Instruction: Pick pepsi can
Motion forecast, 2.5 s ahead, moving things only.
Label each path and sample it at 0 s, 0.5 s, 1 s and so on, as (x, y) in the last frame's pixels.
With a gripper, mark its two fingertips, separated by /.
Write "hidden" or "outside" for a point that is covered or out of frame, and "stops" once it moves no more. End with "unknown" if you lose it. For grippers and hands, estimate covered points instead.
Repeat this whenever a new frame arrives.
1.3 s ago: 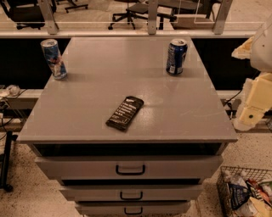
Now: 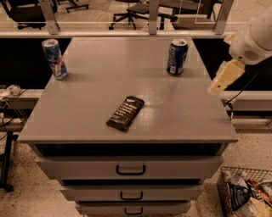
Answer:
robot gripper: (212, 91)/(225, 40) (199, 83)/(214, 39) (186, 74)/(204, 38) (172, 67)/(190, 39) (166, 64)/(176, 47) (166, 60)/(174, 46)

